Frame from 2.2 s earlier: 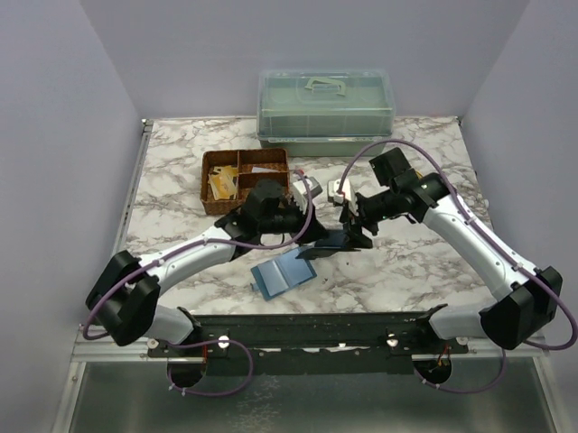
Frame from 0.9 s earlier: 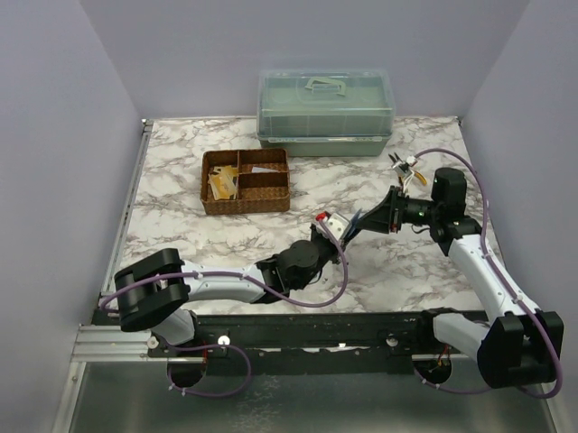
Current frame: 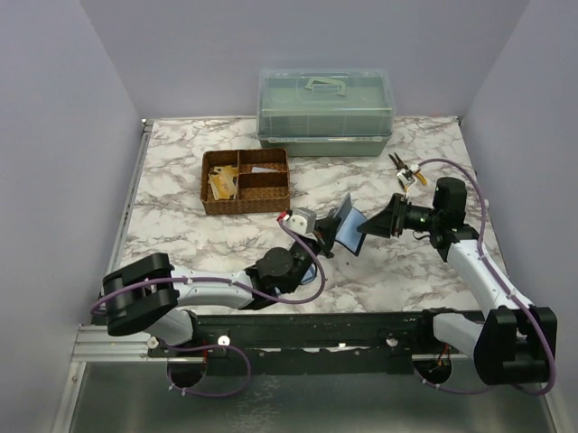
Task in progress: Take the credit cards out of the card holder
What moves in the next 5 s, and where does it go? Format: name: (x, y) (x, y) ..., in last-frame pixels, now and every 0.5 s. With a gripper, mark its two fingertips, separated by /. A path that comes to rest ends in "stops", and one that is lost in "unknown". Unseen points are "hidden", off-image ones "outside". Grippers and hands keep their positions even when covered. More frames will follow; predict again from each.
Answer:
black card holder with blue sleeves: (349, 226) (353, 238) (358, 240) (358, 239) (356, 237) (354, 234) (352, 231) (349, 234) (353, 241) (354, 249) (355, 253)
black credit card: (342, 211) (342, 225) (348, 227) (348, 226) (346, 224) (344, 221) (341, 220) (332, 224) (336, 234) (339, 242) (341, 247)
robot's left gripper: (339, 217)/(339, 217) (336, 229)/(336, 229) (340, 231)/(340, 231) (340, 233)/(340, 233) (337, 230)/(337, 230) (344, 224)/(344, 224) (340, 224)/(340, 224) (316, 224)/(329, 229) (305, 218)/(312, 217) (323, 240)/(331, 237) (329, 251)/(337, 247)
robot's right gripper: (358, 227)/(360, 226) (361, 232)/(361, 222) (360, 233)/(360, 220) (352, 233)/(353, 227) (349, 231)/(352, 226) (348, 228)/(354, 226) (348, 225)/(348, 225) (350, 228)/(350, 228) (352, 233)/(352, 232) (356, 248)/(355, 248) (356, 251)/(356, 250)

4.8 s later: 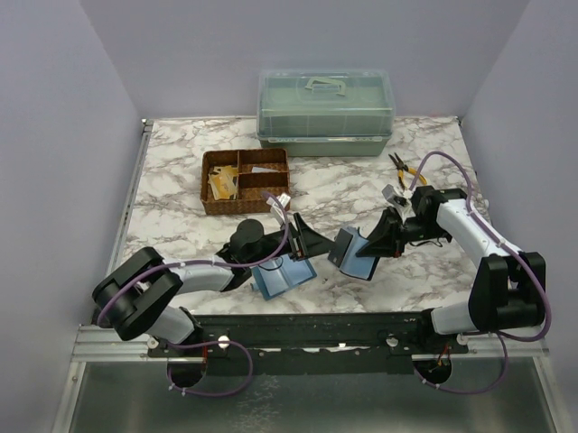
robot's left gripper: (328, 249)/(337, 245) (332, 252)/(337, 248) (332, 252)/(336, 248) (330, 250)/(333, 245) (317, 241)/(324, 236) (317, 246)/(329, 240) (324, 248)/(332, 242) (326, 251)/(334, 244) stops

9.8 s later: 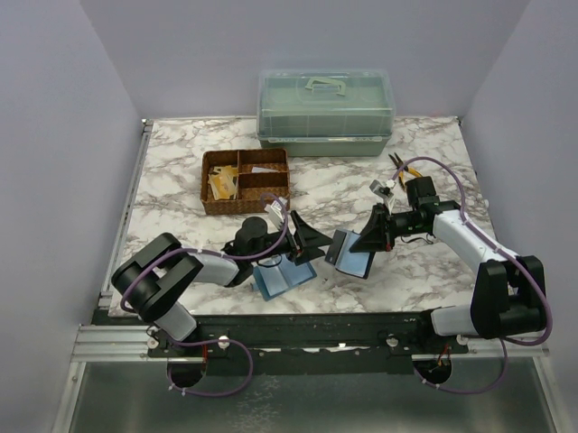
black card holder with blue sleeves: (351, 253) (351, 253) (351, 253) (351, 251) (351, 251) (350, 252) (351, 246) (349, 235) (349, 230) (351, 228) (353, 225)
black credit card: (335, 247) (335, 247) (334, 246) (334, 245) (333, 246) (333, 247) (337, 241) (335, 232) (336, 228) (337, 226) (338, 223)
robot's left gripper: (325, 252)/(332, 241) (325, 253)/(332, 243) (324, 252)/(330, 242) (326, 250)/(330, 245) (329, 252)/(330, 250) (329, 252)/(329, 252) (334, 248)/(334, 248) (333, 235)/(333, 235) (336, 233)/(336, 233) stops
robot's right gripper: (350, 247)/(350, 247) (350, 247)/(350, 247) (350, 247)/(350, 247) (349, 245)/(349, 244) (349, 246)/(349, 246) (351, 235)/(355, 225) (351, 240)/(349, 236) (346, 236)/(347, 237) (345, 231)/(346, 233) stops

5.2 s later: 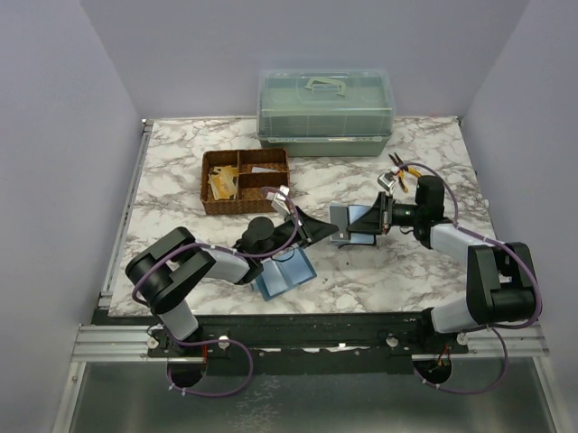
black card holder with blue sleeves: (353, 225) (351, 231) (350, 237) (348, 240) stops
black credit card: (339, 223) (337, 228) (335, 233) (336, 237) (337, 240) (340, 240) (342, 240) (347, 239) (353, 237) stops
robot's left gripper: (338, 228)/(338, 228) (341, 232)/(342, 231) (333, 240)/(338, 236) (318, 249)/(325, 243) (321, 241)/(327, 235) (329, 241)/(334, 234) (333, 243)/(339, 236) (334, 243)/(337, 241) stops
robot's right gripper: (348, 227)/(348, 229) (349, 228)/(349, 228) (347, 235)/(347, 235) (346, 240)/(346, 240) (347, 239)/(347, 239) (350, 239)/(350, 239) (352, 240)/(352, 240) (351, 240)/(353, 241) (351, 242)/(353, 245) (353, 241)/(353, 241) (362, 235)/(362, 235)

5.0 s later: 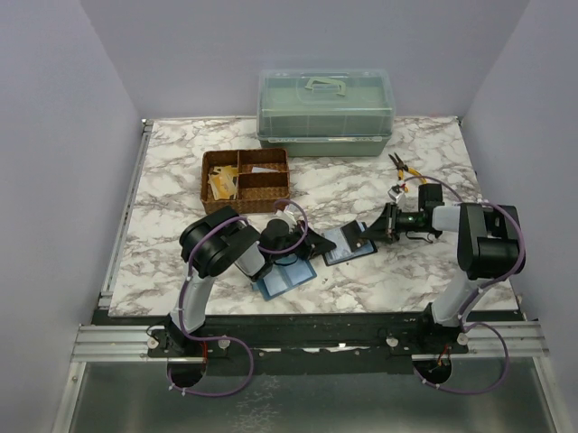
black credit card: (353, 235) (359, 226) (359, 222) (359, 222) (359, 222) (349, 226) (287, 189) (257, 162) (251, 156) hidden hidden
robot's left gripper: (334, 245)/(335, 245) (333, 244)/(336, 241) (320, 225)/(332, 219) (335, 225)/(347, 222) (351, 223)/(355, 222) (344, 224)/(344, 224) (278, 166)/(278, 166) (257, 167)/(257, 167) (249, 155)/(249, 155) (236, 165)/(236, 165) (224, 169)/(224, 169)
robot's right gripper: (361, 235)/(361, 235) (367, 227)/(367, 227) (367, 223)/(367, 223) (367, 224)/(367, 224) (367, 223)/(367, 223) (369, 222)/(366, 221) (374, 220)/(375, 210) (380, 222)/(383, 205) (368, 205)/(374, 190) (293, 177)/(307, 170) (278, 169)/(292, 169)

